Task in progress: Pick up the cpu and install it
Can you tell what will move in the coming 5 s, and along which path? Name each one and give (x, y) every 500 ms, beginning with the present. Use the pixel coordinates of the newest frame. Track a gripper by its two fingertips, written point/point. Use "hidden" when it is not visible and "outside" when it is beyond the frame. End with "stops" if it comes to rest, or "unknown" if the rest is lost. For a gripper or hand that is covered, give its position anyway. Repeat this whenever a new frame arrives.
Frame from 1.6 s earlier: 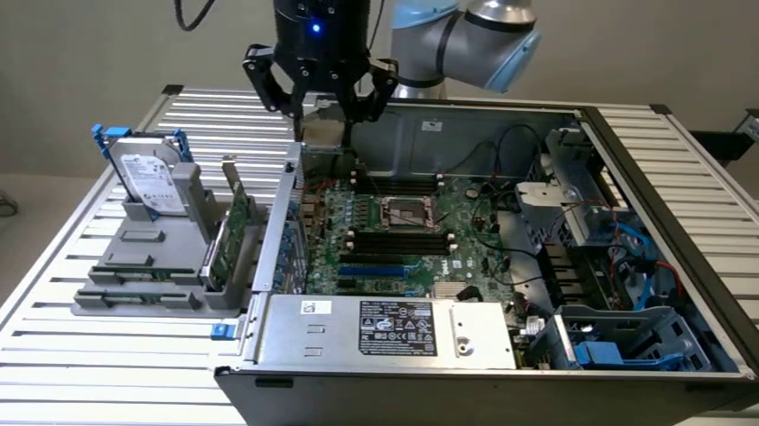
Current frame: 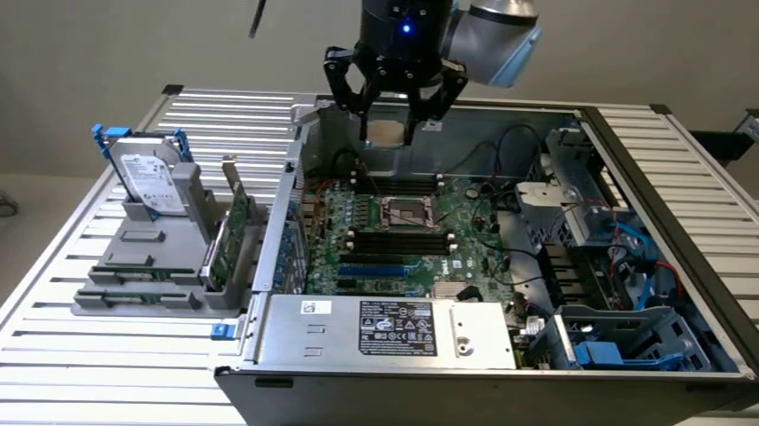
square silver CPU: (384, 135) (395, 129) (404, 123) (412, 119) stops
gripper: (404, 140)/(366, 137) (414, 136)/(377, 132) (422, 131)/(386, 127) (429, 125)/(394, 122) (431, 121)/(397, 118) stops

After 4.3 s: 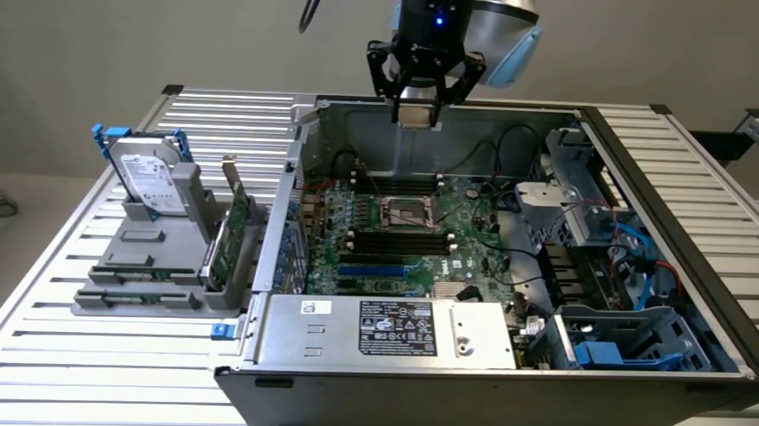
gripper: (429, 123)/(396, 119) (430, 123)/(398, 118) (431, 124)/(399, 117) (432, 125)/(400, 116) (433, 125)/(402, 116) (434, 126)/(404, 115) (435, 127)/(406, 114) (435, 128)/(408, 114) (435, 129)/(410, 113) stops

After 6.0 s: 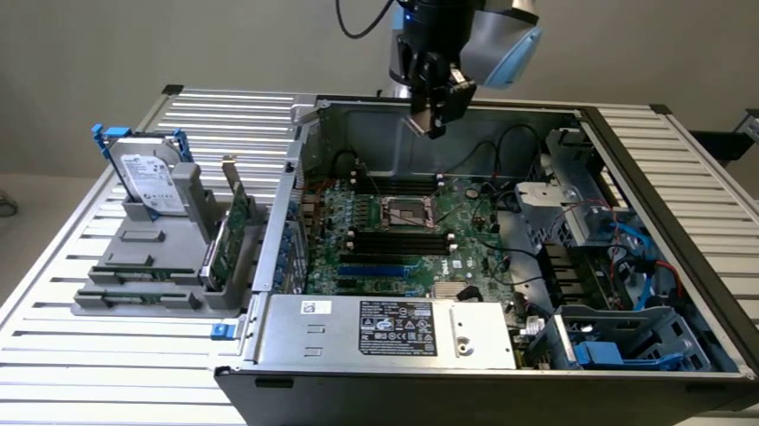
square silver CPU: (423, 123) (425, 125) (426, 128) (427, 130) (427, 132) (425, 134) (423, 136) (420, 138) (419, 141) (418, 149) (416, 159)
gripper: (435, 135)/(419, 115) (435, 137)/(421, 117) (434, 140)/(423, 120) (433, 143)/(424, 122) (432, 146)/(426, 125) (431, 148)/(428, 127) (430, 151)/(430, 130) (426, 152)/(427, 131) (416, 153)/(418, 132) (415, 158)/(416, 137) (414, 172)/(413, 150)

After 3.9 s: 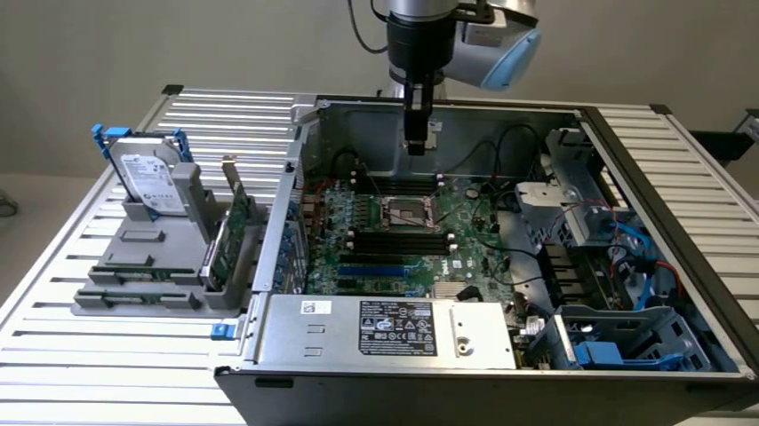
square silver CPU: (419, 140) (418, 148) (417, 157) (416, 164) (415, 170) (414, 175) (413, 180) (413, 184) (412, 189) (412, 194) (411, 198)
gripper: (417, 153)/(419, 132) (416, 157)/(417, 136) (414, 169)/(414, 148) (414, 176)/(412, 154) (413, 180)/(412, 159) (412, 185)/(411, 164) (411, 189)/(410, 168) (411, 194)/(410, 173) (410, 199)/(409, 178) (410, 204)/(409, 183) (409, 210)/(408, 189)

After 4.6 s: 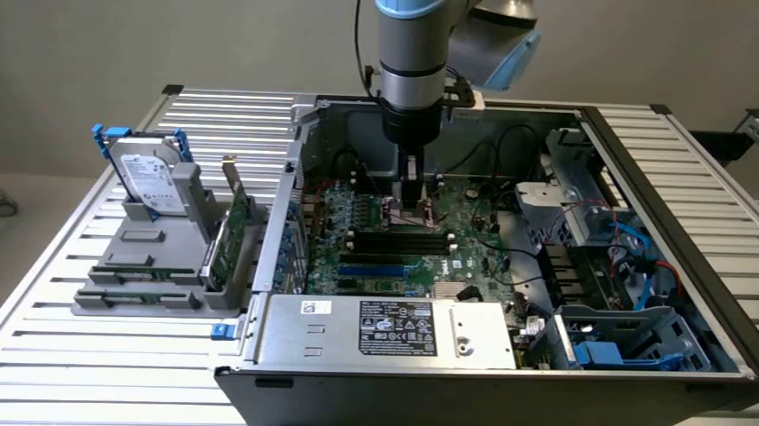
square silver CPU: (412, 195) (411, 198) (410, 201) (410, 204) (409, 207) stops
gripper: (410, 205)/(409, 184) (409, 211)/(408, 190) (408, 217)/(408, 195) (408, 219)/(407, 197) stops

